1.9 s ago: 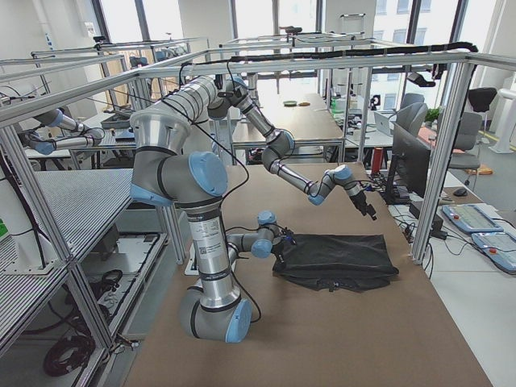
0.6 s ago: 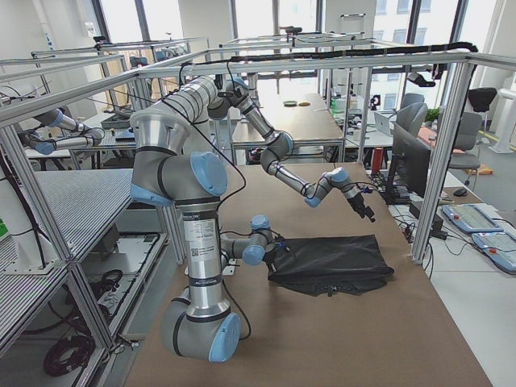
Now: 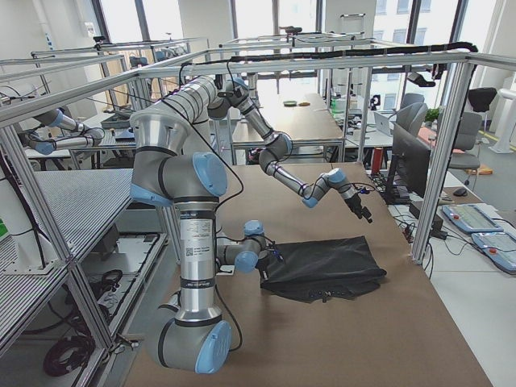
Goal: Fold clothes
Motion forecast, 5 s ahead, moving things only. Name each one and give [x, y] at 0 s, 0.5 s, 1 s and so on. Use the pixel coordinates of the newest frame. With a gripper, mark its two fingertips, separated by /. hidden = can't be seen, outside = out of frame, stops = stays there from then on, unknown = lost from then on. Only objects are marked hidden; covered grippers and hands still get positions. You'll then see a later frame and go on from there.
left gripper: [265, 280]/[268, 277] [274, 280]/[277, 277] [283, 280]/[286, 277] [292, 281]/[296, 277] [300, 282]/[304, 278] [309, 283]/[313, 279] [310, 286]/[313, 283] [309, 290]/[312, 287] [319, 298]/[322, 295] [330, 306]/[334, 304] [341, 302]/[345, 300]

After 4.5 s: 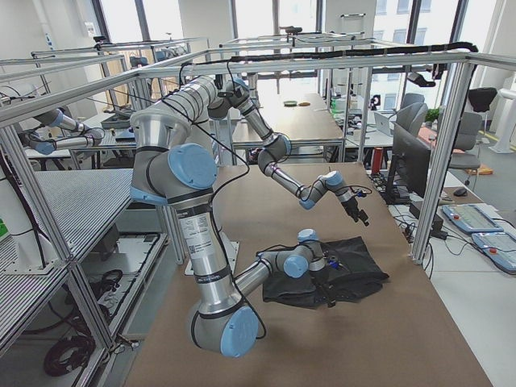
left gripper: [331, 306]/[335, 304] [341, 302]/[345, 300] [352, 298]/[355, 295] [358, 294]/[362, 290] [363, 289]/[366, 286] [357, 283]/[361, 281] [317, 285]/[323, 284] [277, 288]/[284, 287] [268, 292]/[275, 291] [265, 297]/[271, 297] [264, 299]/[270, 298]

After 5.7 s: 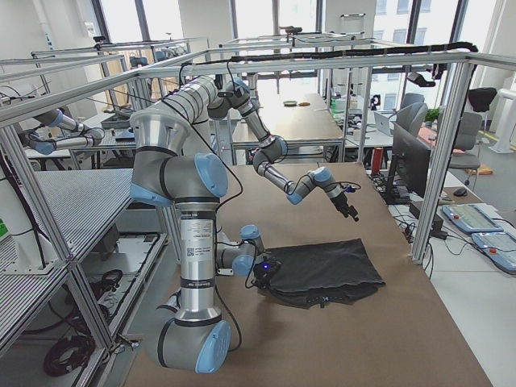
dark T-shirt: [319, 273] [313, 272] [312, 272] [312, 272] [312, 272] [312, 271] [313, 270] [324, 269] [333, 268] [340, 267] [340, 266]
left gripper: [261, 289]/[264, 288] [252, 280]/[256, 279] [251, 278]/[254, 277] [251, 278]/[254, 277] [251, 278]/[254, 277] [256, 273]/[259, 272] [264, 265]/[267, 265] [298, 267]/[301, 266] [325, 270]/[329, 268] [345, 274]/[348, 272] [348, 281]/[355, 278]
right gripper: [356, 223]/[359, 220] [314, 223]/[317, 221] [293, 229]/[297, 227] [277, 236]/[281, 235] [262, 242]/[265, 242] [261, 234]/[264, 233] [268, 220]/[270, 219] [303, 217]/[306, 216] [334, 219]/[337, 218] [356, 229]/[359, 227] [358, 226]/[367, 226]

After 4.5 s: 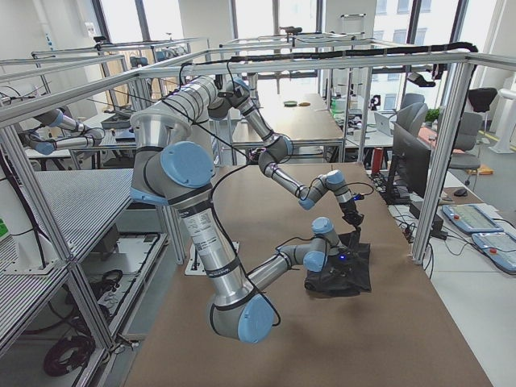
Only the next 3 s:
left gripper: [345, 274]/[348, 273] [348, 281]/[355, 278] [356, 296]/[365, 292] [399, 365]/[404, 360] outside outside outside
right gripper: [356, 229]/[360, 227] [358, 226]/[367, 226] [358, 221]/[371, 221] [344, 187]/[348, 185] [326, 163]/[331, 160] [317, 153]/[322, 152] [309, 144]/[314, 143]

